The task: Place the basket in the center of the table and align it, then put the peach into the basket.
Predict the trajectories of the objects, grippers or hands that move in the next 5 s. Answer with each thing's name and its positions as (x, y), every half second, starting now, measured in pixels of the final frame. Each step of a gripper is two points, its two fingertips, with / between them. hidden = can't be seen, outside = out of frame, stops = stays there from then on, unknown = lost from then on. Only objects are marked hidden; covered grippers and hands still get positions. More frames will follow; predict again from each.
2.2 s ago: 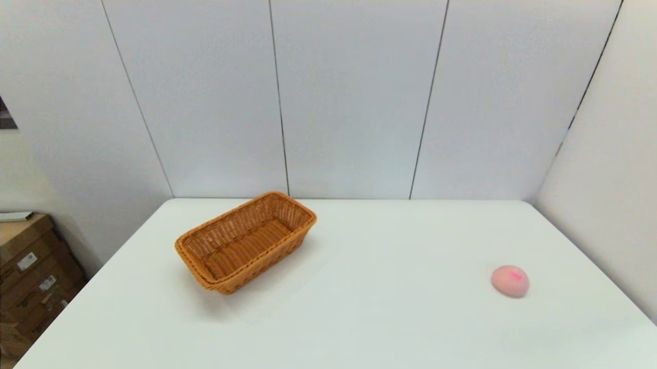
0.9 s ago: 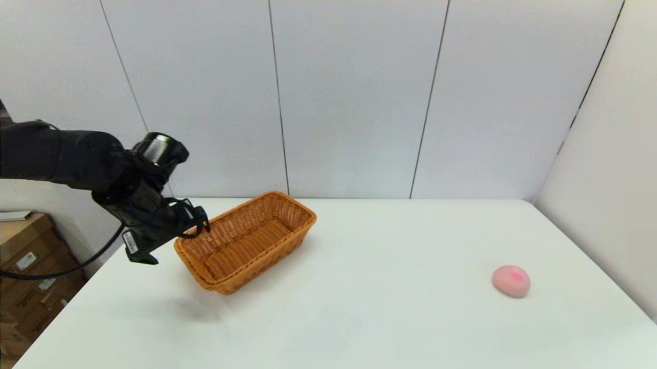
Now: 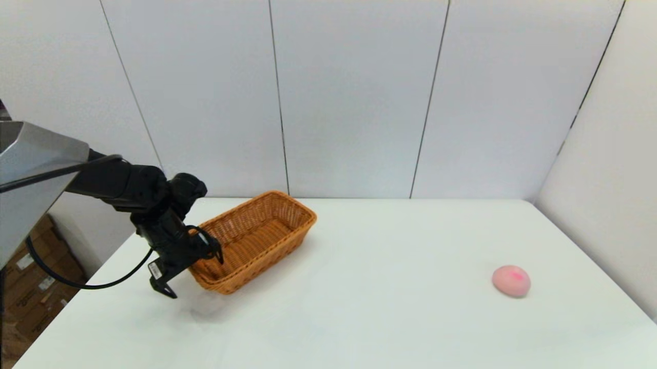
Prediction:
brown wicker basket: (245, 243) (247, 242) (261, 241) (297, 238) (333, 253) (358, 301) (354, 310) stops
robot's left gripper: (176, 293)/(217, 263) (195, 288)/(206, 279) (207, 277)/(212, 273) (224, 261)/(229, 256) (279, 283)/(285, 280) (277, 317)/(283, 315) (266, 315)/(291, 308) (214, 269)/(251, 255) (104, 259)/(164, 241) outside/(58, 325) outside

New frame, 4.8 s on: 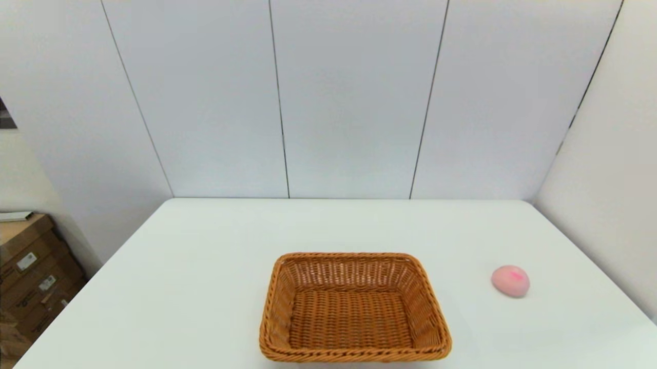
pink peach: (510, 281) (510, 281) (510, 281) (510, 281) (510, 281) (510, 281) (510, 281) (511, 280) (514, 275) (491, 275) (436, 284)
robot's right gripper: outside outside outside outside outside (556, 270)/(624, 274) (494, 256)/(546, 263) (494, 267)/(535, 275) (514, 272)/(515, 272) (509, 247)/(511, 248) (429, 241)/(431, 241)

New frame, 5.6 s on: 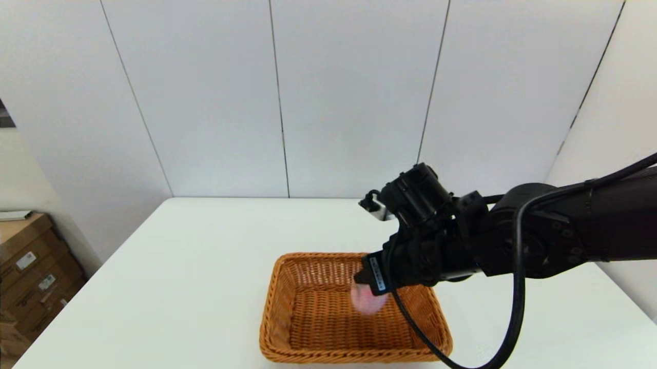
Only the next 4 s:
pink peach: (369, 295) (370, 306) (371, 315) stops
robot's right gripper: (354, 278)/(374, 270) (363, 260)/(398, 253) (483, 213)/(523, 221) (525, 212)/(569, 223) (550, 216)/(601, 227) (641, 297)/outside outside outside outside

